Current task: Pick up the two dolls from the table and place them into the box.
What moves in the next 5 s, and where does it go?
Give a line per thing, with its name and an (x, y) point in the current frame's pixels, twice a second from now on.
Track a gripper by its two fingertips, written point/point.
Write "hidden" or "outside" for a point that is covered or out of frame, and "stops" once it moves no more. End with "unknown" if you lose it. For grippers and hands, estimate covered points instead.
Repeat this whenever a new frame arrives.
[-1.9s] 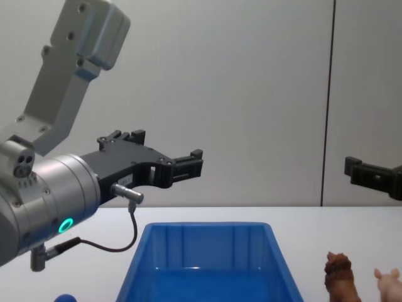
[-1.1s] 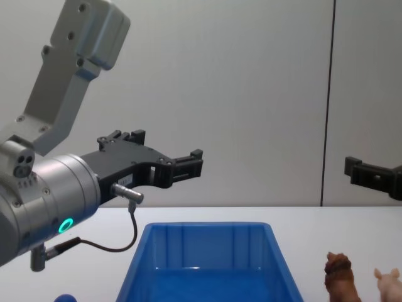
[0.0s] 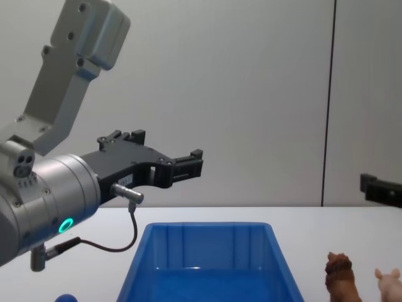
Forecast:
pink toy pig: (393, 291) (393, 291) (393, 291) (393, 291) (389, 271) (384, 247) (345, 226) (281, 210) (197, 281) (182, 299) (183, 299)
right gripper: (366, 182)/(401, 169) (381, 226)/(401, 212) (386, 268)/(401, 254) (385, 297)/(401, 285) (381, 283)/(401, 272) (376, 260)/(401, 250) (334, 232)/(363, 222) (269, 201)/(298, 190) (221, 210)/(266, 192) (240, 221)/(294, 203) (293, 234)/(351, 218)

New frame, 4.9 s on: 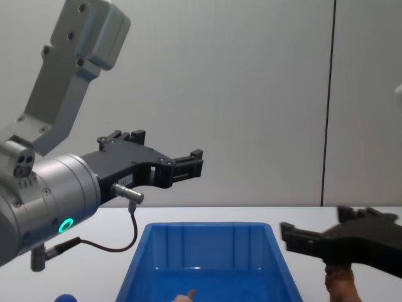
pink toy pig: (183, 299) (183, 299) (183, 299) (183, 299) (183, 299) (183, 299) (183, 299) (183, 299) (166, 300) stops
brown toy lion: (342, 284) (342, 284) (342, 284) (342, 284) (337, 285) (336, 245) (316, 192) (254, 233) (188, 277) stops
right gripper: (286, 230)/(343, 214) (324, 251)/(385, 235) (324, 278)/(385, 263) (325, 301)/(372, 291) (334, 301)/(365, 300) (335, 263)/(363, 258) (316, 210)/(344, 203) (252, 198)/(279, 191) (231, 211)/(279, 200) (269, 213)/(324, 203) (301, 215)/(361, 205)

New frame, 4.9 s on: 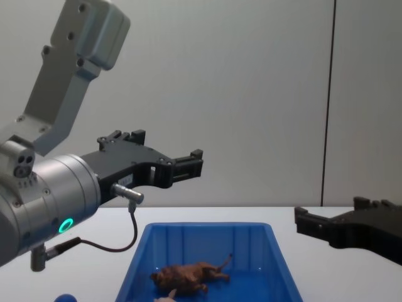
rounded blue toy: (66, 301) (66, 301) (66, 301) (66, 301) (66, 301) (66, 301) (66, 301) (66, 301) (74, 286) (99, 240) (121, 203)
left gripper: (139, 137)/(197, 157) (112, 155)/(172, 173) (84, 174)/(146, 190) (61, 202)/(125, 217) (46, 235)/(110, 249) (42, 260)/(105, 274) (48, 280)/(99, 290) (57, 295)/(86, 301) (65, 275)/(87, 279) (88, 222)/(109, 225) (109, 185)/(130, 189)
right gripper: (300, 215)/(360, 204) (307, 215)/(368, 205) (314, 215)/(376, 205) (317, 215)/(379, 205) stops

